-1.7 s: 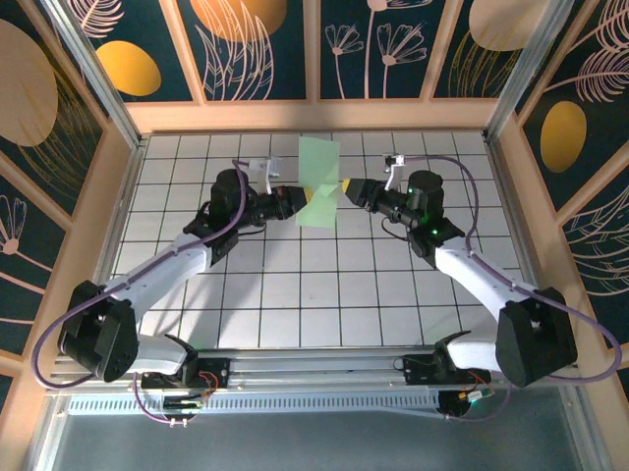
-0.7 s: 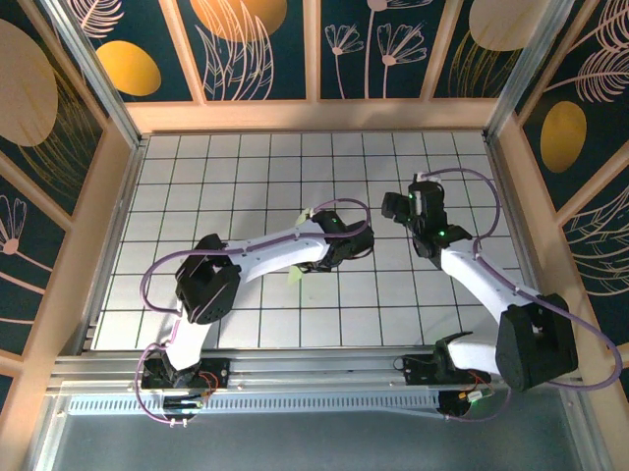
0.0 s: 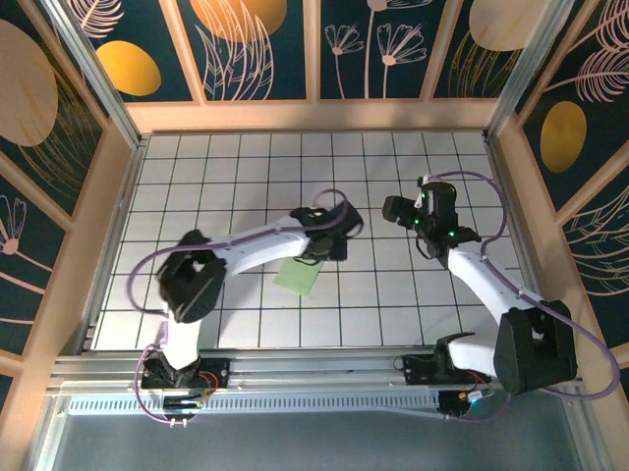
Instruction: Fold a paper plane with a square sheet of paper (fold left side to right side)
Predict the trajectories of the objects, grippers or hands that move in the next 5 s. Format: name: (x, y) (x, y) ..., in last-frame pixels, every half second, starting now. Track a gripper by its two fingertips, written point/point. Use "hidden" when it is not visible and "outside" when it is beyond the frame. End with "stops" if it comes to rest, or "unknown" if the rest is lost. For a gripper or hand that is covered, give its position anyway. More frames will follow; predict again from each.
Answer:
robot's left gripper: (315, 250)/(336, 251) (267, 226)/(284, 217) (262, 231)/(276, 222) (268, 245)/(278, 240) (285, 265)/(294, 261) (293, 255)/(302, 251) (298, 255)/(306, 252) (299, 261)/(304, 258) stops
robot's right gripper: (390, 204)/(416, 210) (337, 244)/(342, 246) (315, 250)/(316, 250) (324, 254)/(324, 254) (326, 251)/(326, 251) (326, 251)/(326, 251) (326, 251)/(326, 251) (326, 251)/(326, 251) (328, 245)/(338, 242) (310, 291)/(327, 276) (304, 297)/(319, 278)

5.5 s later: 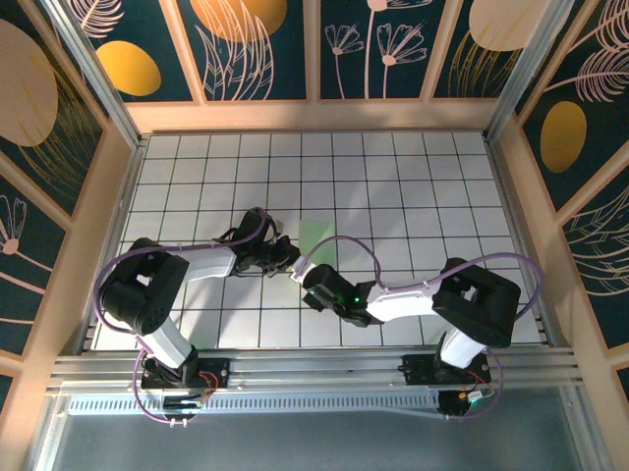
robot's left gripper: (301, 260)/(301, 260) (285, 249)/(293, 244) (310, 234)/(313, 233) (314, 252)/(314, 252) stops
robot's right gripper: (309, 280)/(310, 278) (312, 279)/(312, 279) (311, 286)/(311, 286) (313, 285)/(313, 285) (317, 278)/(317, 278) (319, 276)/(319, 276) stops

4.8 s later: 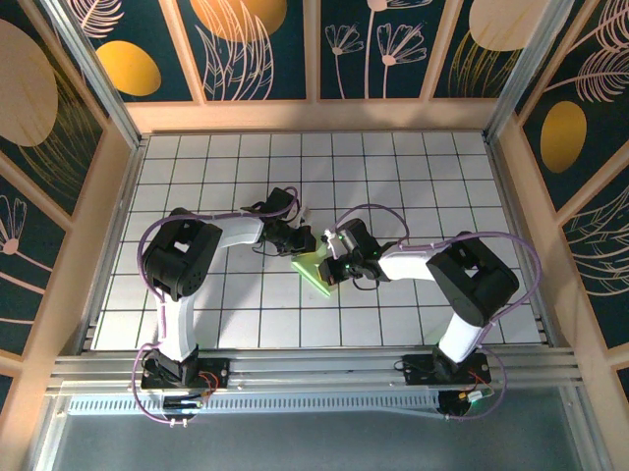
robot's left gripper: (313, 251)/(314, 251) (301, 230)/(304, 229) (302, 258)/(302, 258) (309, 264)/(309, 264) (308, 270)/(308, 270) stops
robot's right gripper: (321, 273)/(321, 273) (321, 273)/(321, 273) (321, 273)/(321, 273) (321, 273)/(321, 273) (321, 274)/(321, 274) (320, 273)/(321, 273) (325, 265)/(333, 264) (320, 283)/(320, 283) (318, 289)/(318, 290) (319, 291)/(319, 291) (319, 295)/(319, 295)

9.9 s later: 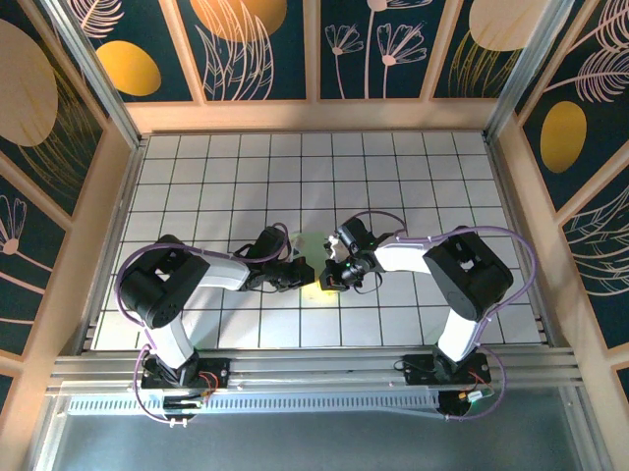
robot's left gripper: (315, 280)/(315, 280) (312, 277)/(312, 277) (302, 269)/(302, 269) (280, 253)/(280, 253) (294, 261)/(294, 261) (303, 270)/(303, 270) stops
robot's right gripper: (323, 290)/(323, 290) (323, 290)/(323, 290) (322, 291)/(322, 291) (322, 290)/(322, 290) (322, 290)/(322, 290) (322, 290)/(322, 290) (319, 288)/(319, 288) (307, 279)/(307, 279) (310, 281)/(310, 281) (318, 290)/(318, 290) (324, 296)/(324, 296)

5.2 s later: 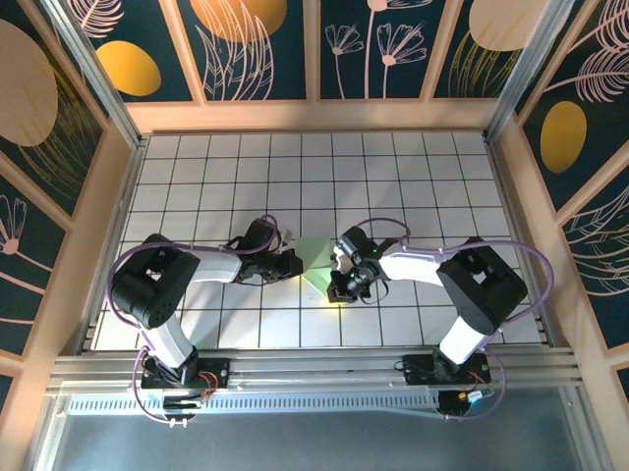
green paper sheet: (316, 264) (316, 262) (316, 259) (316, 258) (316, 258) (317, 257) (319, 253) stops
robot's left gripper: (302, 271)/(302, 271) (296, 247)/(303, 244) (284, 240)/(292, 235) (283, 239)/(291, 234) (283, 239)/(291, 234) (283, 241)/(292, 236) (293, 246)/(301, 240) (302, 243)/(306, 239) stops
robot's right gripper: (331, 302)/(331, 302) (332, 262)/(344, 261) (324, 263)/(335, 261) (323, 266)/(331, 265) (323, 266)/(333, 264) (326, 267)/(327, 267) (328, 257)/(328, 257) (329, 257)/(329, 257) (334, 246)/(347, 244) (314, 278)/(332, 270) (321, 276)/(334, 269)

